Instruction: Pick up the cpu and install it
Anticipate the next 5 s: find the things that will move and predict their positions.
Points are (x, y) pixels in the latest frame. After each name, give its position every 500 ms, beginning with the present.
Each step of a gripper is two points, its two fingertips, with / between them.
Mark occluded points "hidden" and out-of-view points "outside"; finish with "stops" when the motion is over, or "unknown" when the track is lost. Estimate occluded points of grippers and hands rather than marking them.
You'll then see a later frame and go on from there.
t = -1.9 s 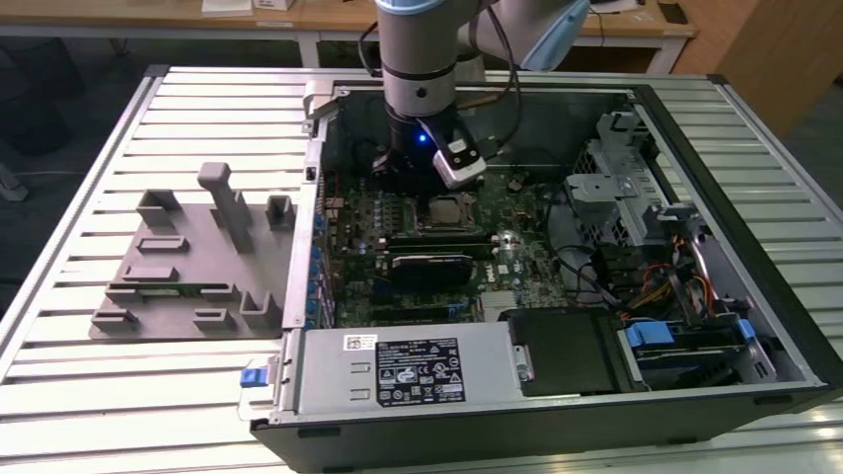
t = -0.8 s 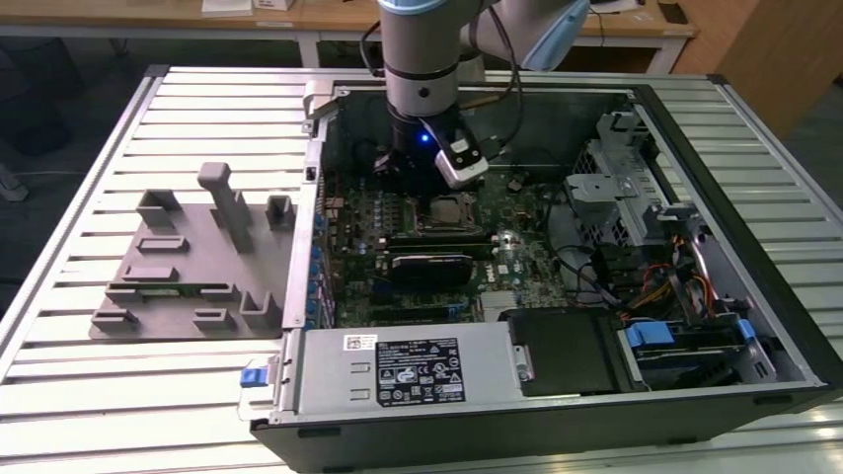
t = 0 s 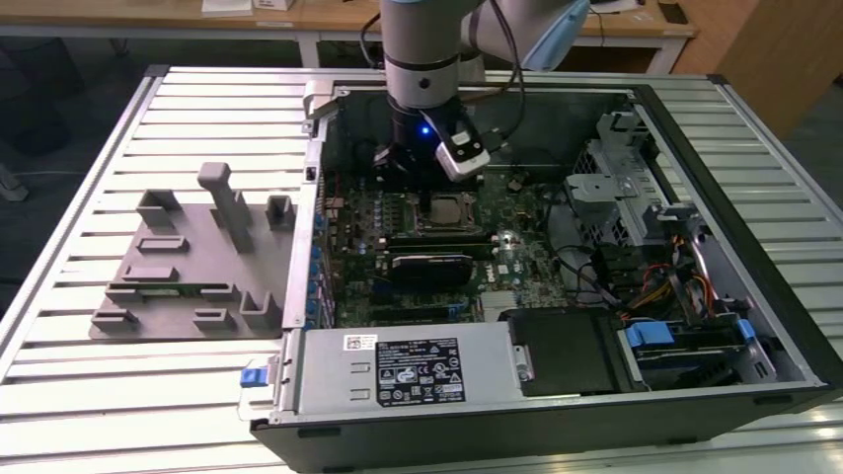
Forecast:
gripper: (424, 212)/(424, 212) (424, 210)/(424, 210) (425, 208)/(424, 208) (425, 206)/(424, 206) (425, 205)/(425, 205) (425, 203)/(425, 203) (426, 201)/(425, 201) (426, 200)/(425, 200) (426, 200)/(425, 200) (435, 199)/(435, 199) (451, 199)/(450, 199)

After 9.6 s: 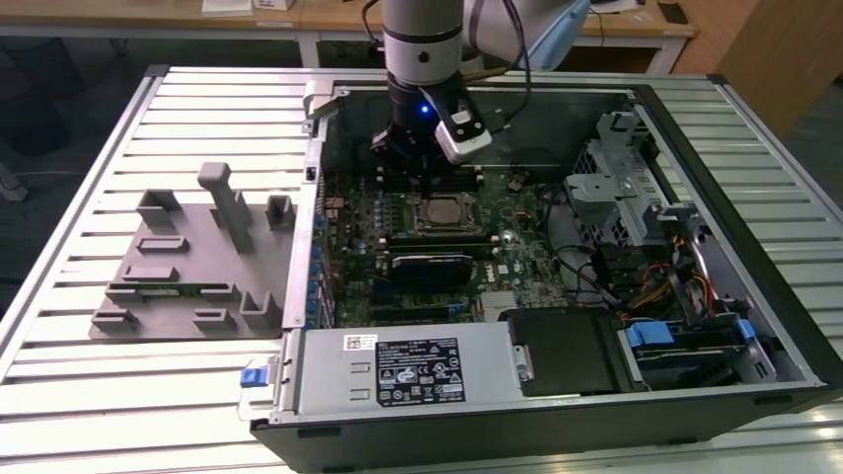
gripper: (424, 200)/(423, 200) (417, 201)/(417, 201) (410, 201)/(410, 201) (403, 201)/(403, 201) (398, 201)/(397, 201) (396, 198)/(395, 198) (395, 190)/(395, 190) (395, 181)/(394, 181) (395, 178)/(394, 178) (398, 178)/(398, 178) (406, 177)/(405, 177)

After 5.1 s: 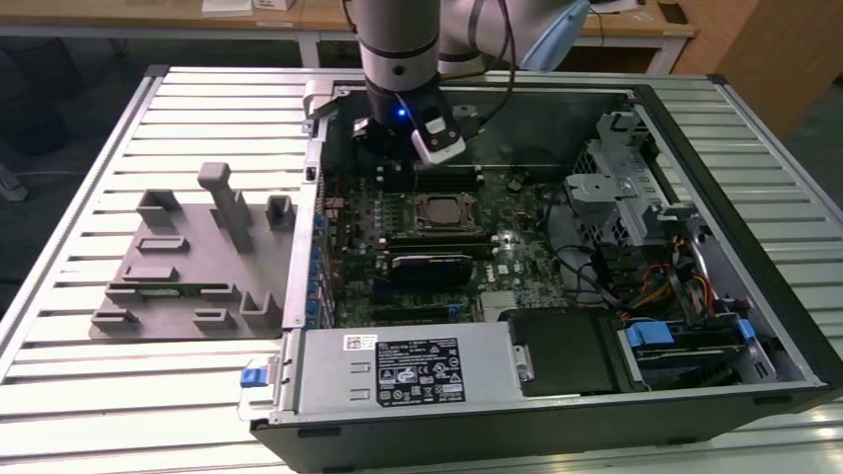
thin metal CPU socket lever: (415, 179) (420, 181) (425, 182) (430, 184) stops
gripper: (407, 177)/(407, 177) (415, 177)/(415, 177) (424, 177)/(424, 177) (433, 177)/(432, 177) (441, 177)/(441, 177) (448, 177)/(448, 177) stops

